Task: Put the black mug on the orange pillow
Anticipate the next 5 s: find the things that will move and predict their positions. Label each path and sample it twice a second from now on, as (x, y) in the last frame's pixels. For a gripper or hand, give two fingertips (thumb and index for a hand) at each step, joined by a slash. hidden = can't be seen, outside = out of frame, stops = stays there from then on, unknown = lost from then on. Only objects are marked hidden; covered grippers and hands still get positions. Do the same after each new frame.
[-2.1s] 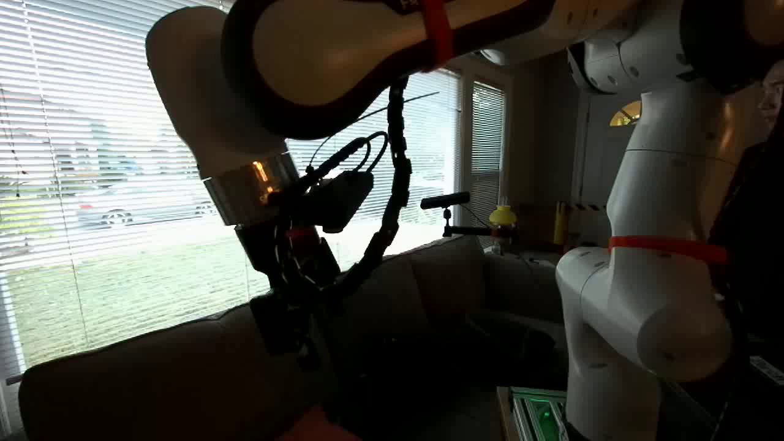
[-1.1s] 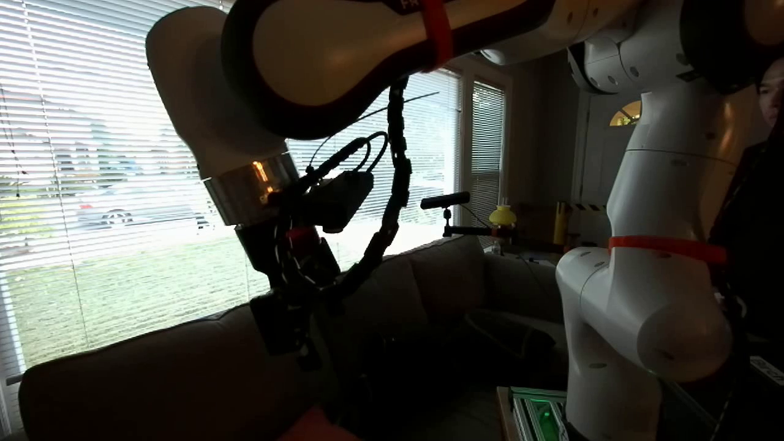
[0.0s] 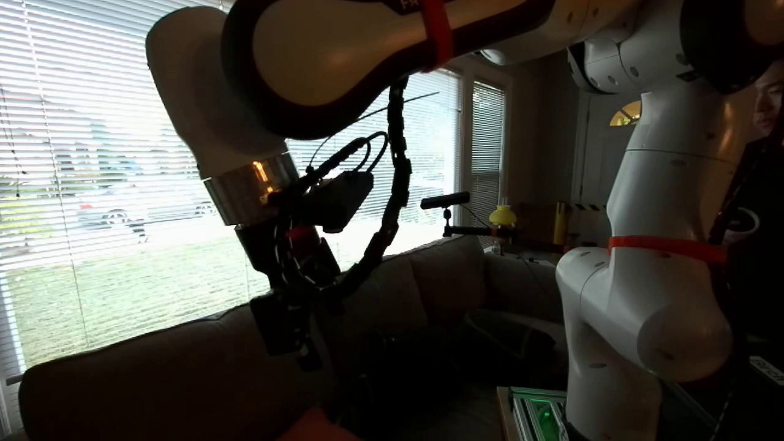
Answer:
gripper: (337, 313)/(316, 362) (344, 315)/(324, 363) (376, 335)/(360, 374) (409, 352)/(398, 390) (418, 353)/(407, 392) (416, 360)/(403, 395) (433, 360)/(419, 392) (433, 360)/(417, 392) (435, 354)/(416, 383) (459, 388)/(436, 415) (465, 415)/outside

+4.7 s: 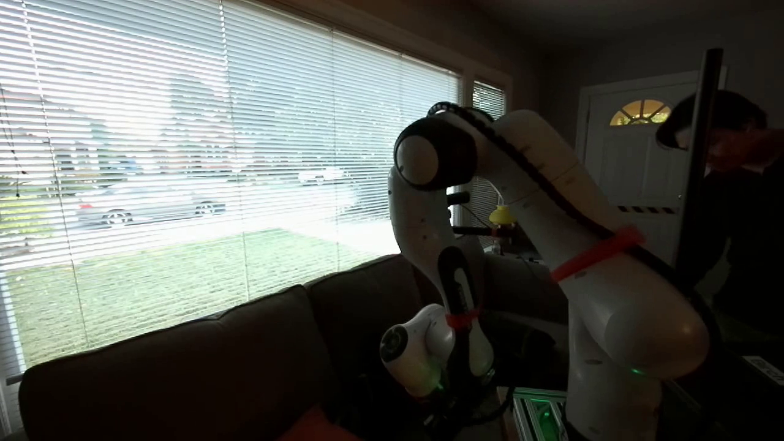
operator's hand: outside outside outside (697, 262)/(688, 270) (701, 267)/(689, 274) (706, 272)/(690, 278) (708, 274)/(691, 281) (708, 276)/(691, 283) (710, 272)/(693, 278) (709, 272)/(693, 278) (709, 262)/(693, 268)
gripper: (470, 405)/(448, 434) (462, 415)/(440, 440) (459, 415)/(437, 440) (430, 436)/outside outside outside outside outside outside outside outside

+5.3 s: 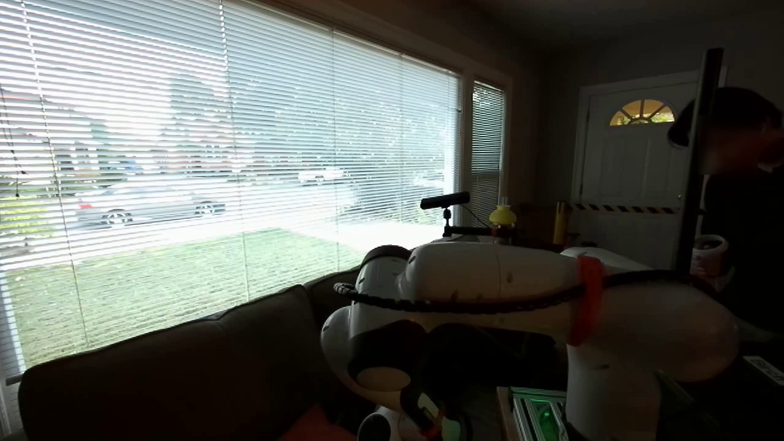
operator's hand: (708, 255)/(693, 261) (707, 240)/(694, 248) (707, 250)/(693, 259) (706, 260)/(691, 269) (707, 265)/(691, 273) (709, 269)/(692, 277) (710, 246)/(695, 254) (712, 215)/(698, 224) (674, 165)/(661, 174) (658, 157)/(645, 167) (654, 172)/(642, 183)
gripper: outside outside outside outside outside outside outside outside outside (329, 387)/(326, 388) (309, 394)/(306, 394)

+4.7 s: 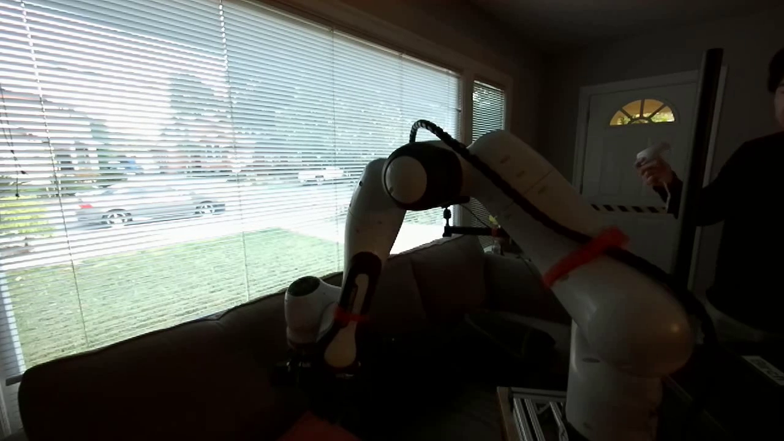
operator's hand: (655, 160)/(642, 172) (654, 183)/(642, 194) (652, 205)/(642, 216) (672, 191)/(662, 203) (680, 193)/(673, 205) (673, 208)/(666, 219) (664, 216)/(654, 228) (657, 210)/(647, 222) (657, 225)/(648, 236) (657, 224)/(649, 235) (659, 215)/(652, 226)
gripper: (313, 391)/(309, 391) (311, 395)/(308, 395) (286, 434)/(282, 433) outside outside outside outside outside outside outside outside

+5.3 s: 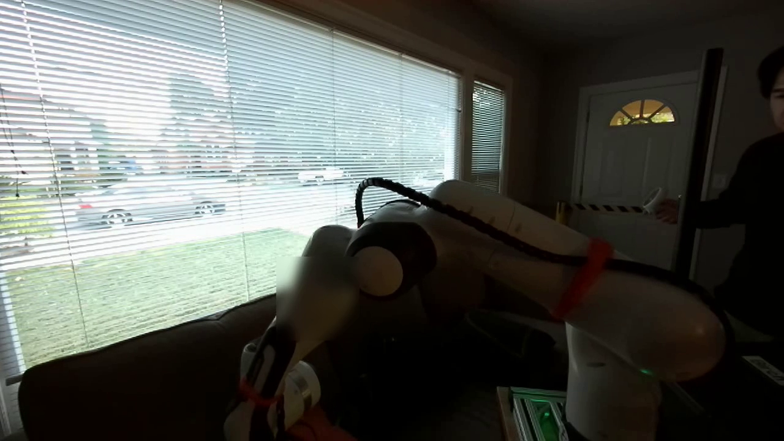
operator's hand: (664, 202)/(655, 213) (669, 190)/(659, 199) (672, 180)/(661, 187) (670, 187)/(659, 194) (675, 190)/(665, 199) (676, 191)/(666, 200) (679, 189)/(669, 197) (685, 184)/(675, 193) (685, 185)/(675, 194) (681, 191)/(671, 200) (681, 191)/(671, 200)

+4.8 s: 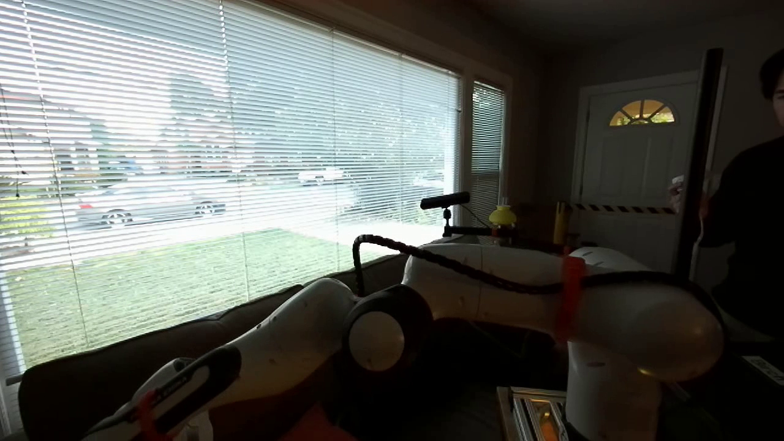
operator's hand: (681, 191)/(671, 200) (681, 190)/(671, 199) (683, 174)/(673, 183) (685, 169)/(675, 179) (688, 175)/(678, 184) (696, 177)/(683, 186) (710, 186)/(698, 195) (714, 193)/(701, 202) (714, 189)/(701, 197) (710, 180)/(692, 189) (708, 175)/(686, 184)

